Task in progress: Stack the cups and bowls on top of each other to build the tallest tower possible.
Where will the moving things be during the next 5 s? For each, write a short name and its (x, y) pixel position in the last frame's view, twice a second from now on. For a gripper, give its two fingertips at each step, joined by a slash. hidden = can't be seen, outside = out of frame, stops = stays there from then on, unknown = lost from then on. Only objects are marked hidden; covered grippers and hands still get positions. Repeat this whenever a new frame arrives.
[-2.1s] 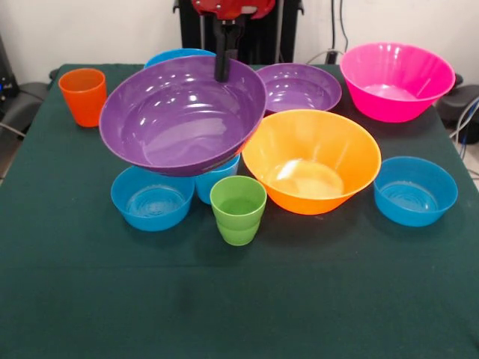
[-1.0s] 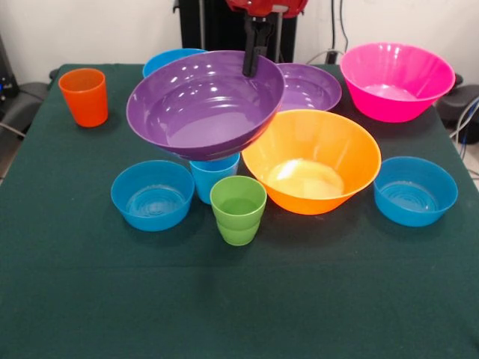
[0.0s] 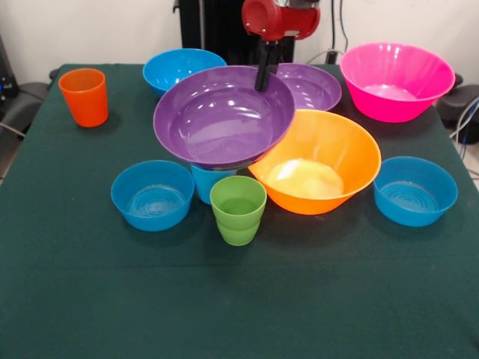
shallow purple bowl: (224, 117) (213, 113) (204, 113) (208, 118) (222, 127) (228, 134) (222, 132) (219, 128) (228, 127) (245, 134) (241, 138)
gripper: (268, 87)/(268, 87) (260, 85)/(260, 85) (252, 85)/(252, 85) (253, 87)/(253, 87) (270, 101)/(270, 101) (279, 109)/(279, 109) (273, 107)/(273, 107) (271, 104)/(271, 104) (279, 104)/(279, 104) (292, 110)/(292, 110) (290, 115)/(290, 115)

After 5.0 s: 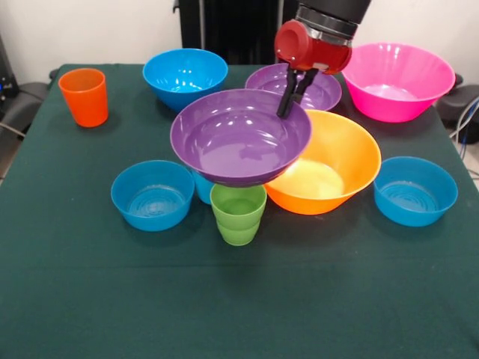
shallow purple bowl: (241, 138) (234, 135) (233, 131) (239, 130) (241, 133) (234, 131) (236, 130) (242, 133) (244, 135) stops

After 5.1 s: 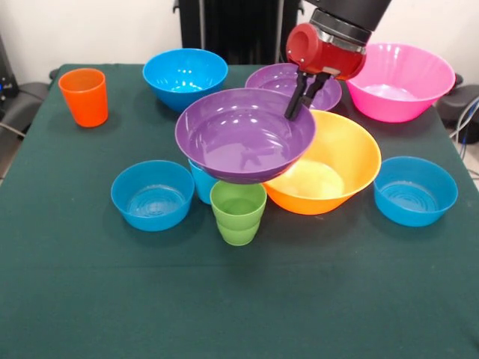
shallow purple bowl: (245, 136) (234, 136) (227, 136) (230, 137) (233, 137) (234, 138) (234, 140) (239, 143) (240, 142) (235, 140) (231, 137)
gripper: (297, 118)/(297, 118) (287, 119)/(287, 119) (284, 120)/(284, 120) (287, 120)/(287, 120) (290, 121)/(290, 121) (292, 121)/(292, 121) (290, 125)/(290, 125) (293, 128)/(293, 128) (294, 126)/(294, 126) (289, 125)/(289, 125) (286, 122)/(286, 122)

